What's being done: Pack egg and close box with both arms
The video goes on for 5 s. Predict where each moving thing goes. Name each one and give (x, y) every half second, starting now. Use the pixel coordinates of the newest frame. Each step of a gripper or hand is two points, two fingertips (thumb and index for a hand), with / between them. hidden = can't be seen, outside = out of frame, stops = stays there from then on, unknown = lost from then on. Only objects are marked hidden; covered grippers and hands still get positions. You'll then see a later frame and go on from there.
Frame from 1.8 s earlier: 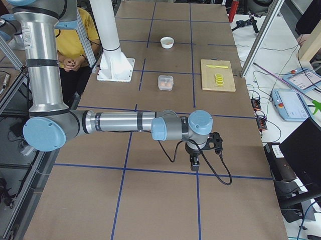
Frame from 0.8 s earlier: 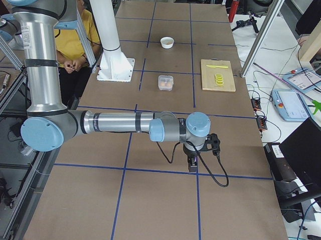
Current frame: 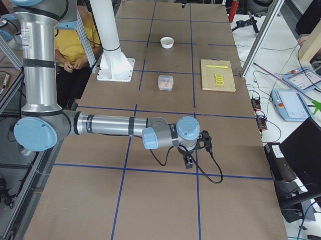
brown egg: hidden hidden hidden hidden hidden hidden hidden hidden (168, 42) (170, 47) (172, 53)
human hand on the left: (72, 65)/(72, 70) (69, 69)/(69, 74) (67, 73)/(66, 78) (67, 74)/(65, 79) (68, 76)/(67, 80) (70, 77)/(70, 81) (70, 79)/(72, 83) stops
human hand on the right: (74, 64)/(73, 68) (71, 67)/(70, 72) (69, 71)/(67, 76) (69, 73)/(67, 78) (71, 74)/(69, 79) (72, 75)/(71, 80) (73, 76)/(71, 81) (73, 76)/(72, 81) (73, 76)/(72, 81) (72, 75)/(71, 80) (71, 74)/(70, 79)
robot's left gripper: (180, 9)/(179, 12) (172, 24)/(174, 27) (169, 33)/(174, 35) (167, 37)/(171, 39) (165, 39)/(168, 41) (165, 40)/(168, 42) (165, 41)/(168, 43) (165, 41)/(167, 43) (165, 40)/(168, 41) (166, 38)/(168, 39) (169, 49)/(171, 51)

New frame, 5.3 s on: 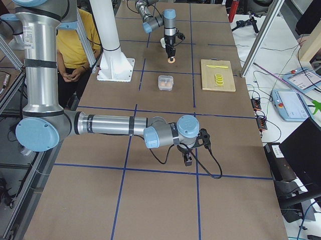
brown egg: (171, 61) (169, 66) (167, 72) (165, 77) (164, 81) (164, 81) (164, 81) hidden hidden (164, 81) (164, 81)
human hand on the right: (71, 74)/(69, 79) (70, 73)/(69, 78) (70, 73)/(69, 78) (70, 73)/(69, 78) (70, 72)/(69, 77) (69, 69)/(68, 72) (68, 67)/(67, 69) outside outside (70, 74)/(69, 78) (70, 74)/(68, 79)
robot's left gripper: (168, 57)/(170, 59) (166, 65)/(168, 67) (165, 70)/(166, 71) (163, 72)/(164, 73) (160, 71)/(163, 74) (162, 64)/(165, 67) (171, 48)/(172, 50) (177, 38)/(178, 40) (179, 34)/(180, 36) (180, 33)/(181, 35) (182, 28)/(182, 31)
robot's right gripper: (181, 145)/(186, 161) (181, 145)/(186, 161) (181, 145)/(186, 161) (181, 145)/(186, 161) (181, 145)/(185, 162) (182, 140)/(184, 156) (178, 112)/(177, 125) (174, 90)/(173, 99) (170, 68)/(168, 78) (170, 63)/(167, 74) (174, 73)/(171, 83)

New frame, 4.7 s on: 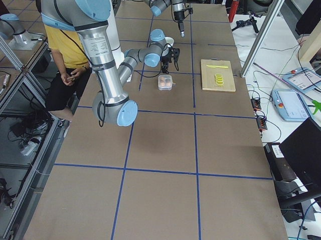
human hand on the right: (71, 74)/(69, 79) (69, 74)/(67, 79) (66, 74)/(65, 79) stops
robot's left gripper: (181, 33)/(182, 35) (183, 25)/(182, 27) (186, 11)/(184, 15) outside/(185, 2) outside outside outside stops
robot's right gripper: (171, 64)/(168, 74) (176, 79)/(172, 90) (181, 103)/(180, 116) (187, 138)/(189, 154) (185, 151)/(187, 169) (182, 153)/(184, 171) (180, 154)/(181, 173) stops

